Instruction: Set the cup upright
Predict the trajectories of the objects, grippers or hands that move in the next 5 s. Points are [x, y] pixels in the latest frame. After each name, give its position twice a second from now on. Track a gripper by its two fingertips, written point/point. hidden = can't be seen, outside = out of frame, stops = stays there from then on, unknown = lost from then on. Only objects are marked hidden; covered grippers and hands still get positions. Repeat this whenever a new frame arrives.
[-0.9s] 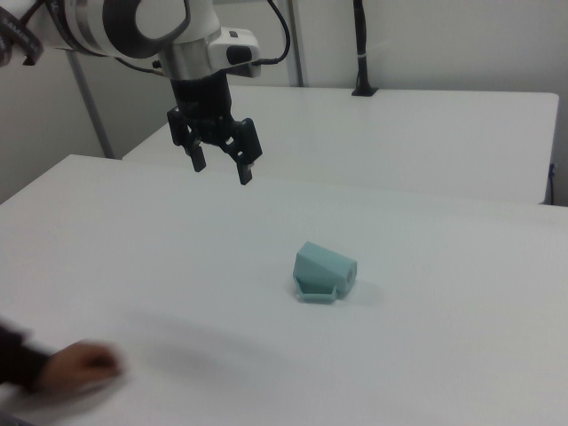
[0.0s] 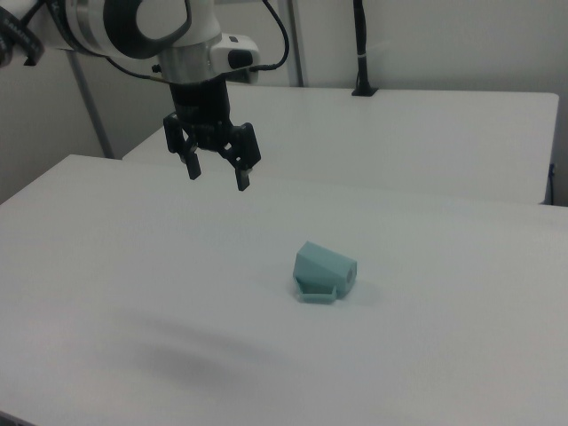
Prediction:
teal mug: [324, 272] [324, 272] [324, 272] [324, 272] [324, 272] [324, 272] [324, 272] [324, 272] [326, 274] [318, 262] [301, 237]
gripper: [243, 184]/[198, 175] [248, 172]/[206, 162] [270, 172]/[230, 170] [268, 174]/[235, 188] [270, 186]/[249, 209] [282, 207]/[268, 233] [303, 220]/[291, 247] [320, 236]/[308, 263] [331, 250]/[323, 269] [336, 254]/[335, 257] [331, 249]/[330, 252]

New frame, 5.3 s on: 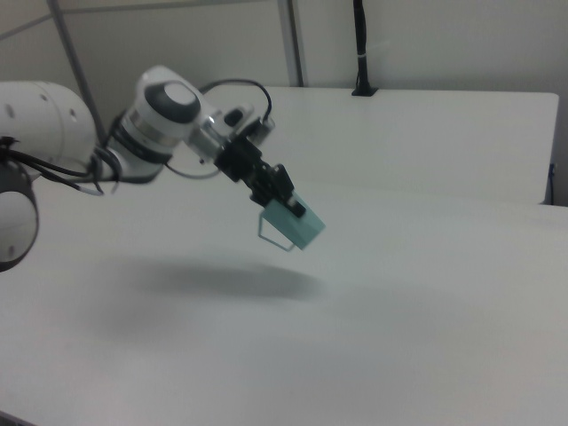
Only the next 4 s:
teal mug: [291, 223] [233, 224] [205, 245] [194, 260] [197, 271] stops
gripper: [304, 215]/[302, 216] [247, 219]/[245, 219] [208, 244]/[206, 243] [210, 265]/[208, 263] [214, 271]/[210, 269] [222, 274]/[204, 264] [223, 246]/[195, 232] [240, 202]/[207, 187] [238, 187]/[195, 177]

